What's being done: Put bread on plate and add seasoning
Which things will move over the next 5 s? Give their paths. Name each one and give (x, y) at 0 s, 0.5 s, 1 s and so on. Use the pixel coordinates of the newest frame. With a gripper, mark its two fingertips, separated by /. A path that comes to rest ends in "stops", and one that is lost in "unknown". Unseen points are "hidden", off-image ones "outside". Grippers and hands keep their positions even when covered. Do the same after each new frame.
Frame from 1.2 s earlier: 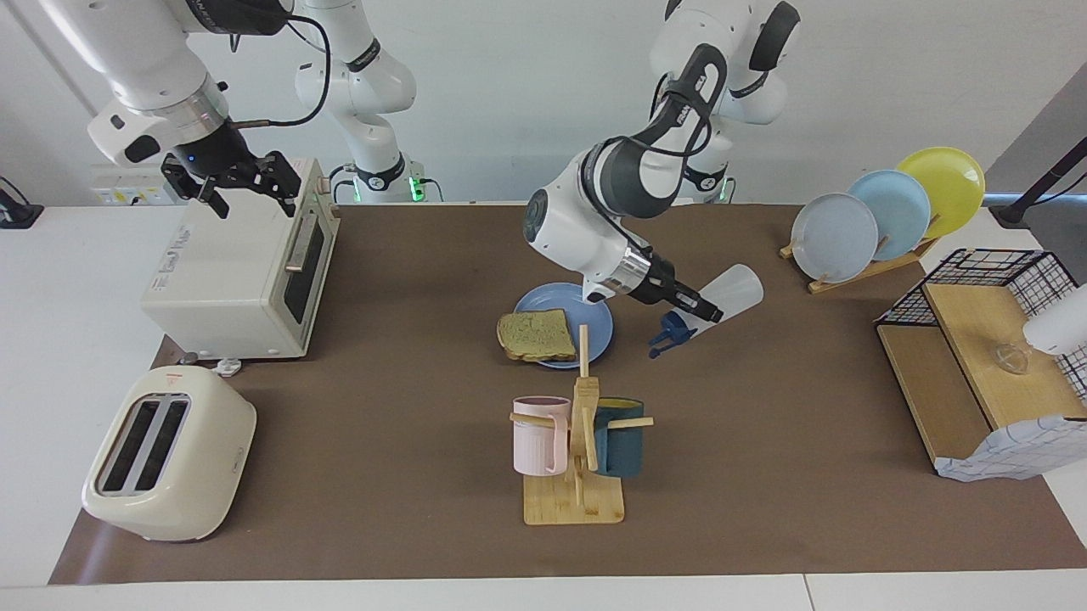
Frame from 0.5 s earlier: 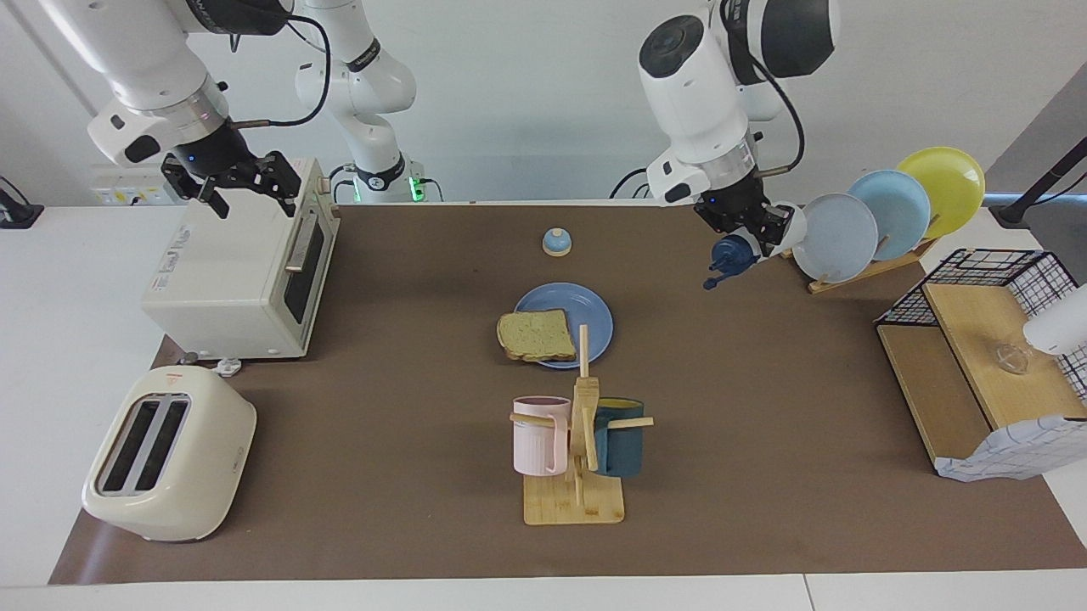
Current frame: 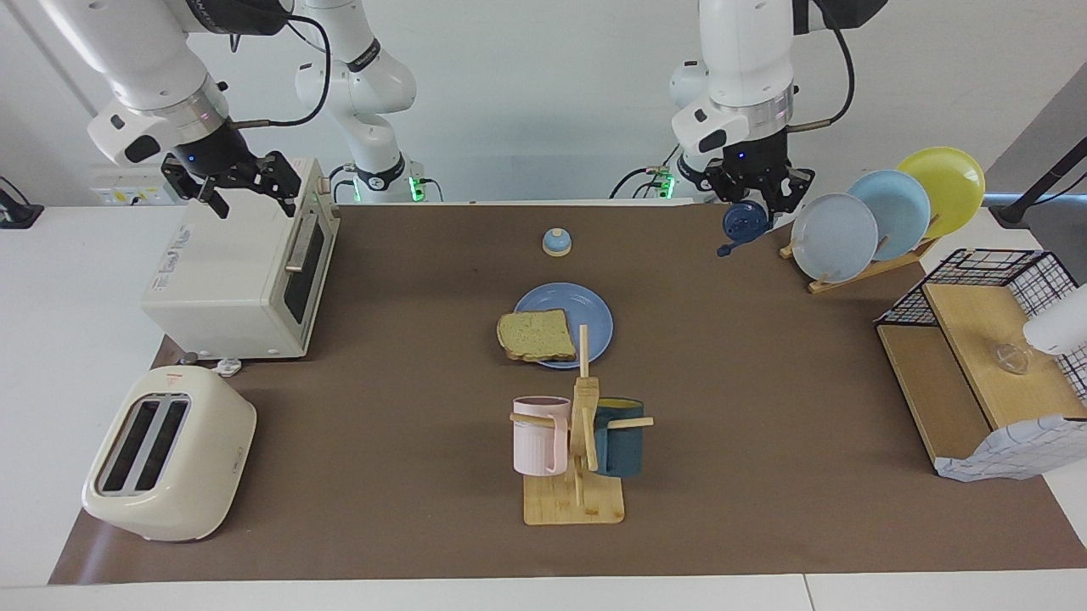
white seasoning bottle with blue cap: (756, 217) (788, 204) (796, 247) (785, 290) (766, 331) (751, 359) (737, 380) (735, 389) stops
robot's left gripper: (758, 213)/(781, 217) (779, 212)/(804, 216) (786, 257)/(810, 261) (778, 299)/(801, 302) (760, 342)/(781, 344) (740, 373)/(760, 375) (733, 388)/(752, 390) (731, 398)/(751, 400) (726, 402)/(745, 405) (711, 395)/(761, 401) (709, 392)/(758, 398)

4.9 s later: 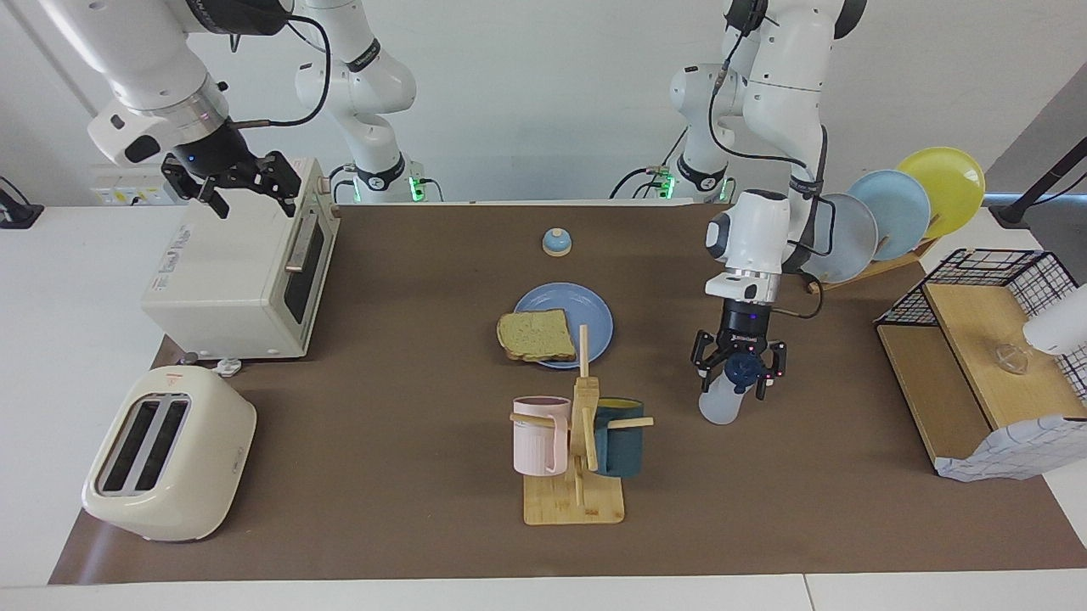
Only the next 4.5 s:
robot's left gripper: (710, 393)/(760, 399) (707, 385)/(756, 392) (708, 361)/(757, 367) (726, 322)/(778, 327) (742, 275)/(797, 282) (781, 220)/(839, 225) (801, 185)/(859, 189) (796, 201)/(853, 204) (804, 196)/(863, 201) (809, 203)/(868, 207)

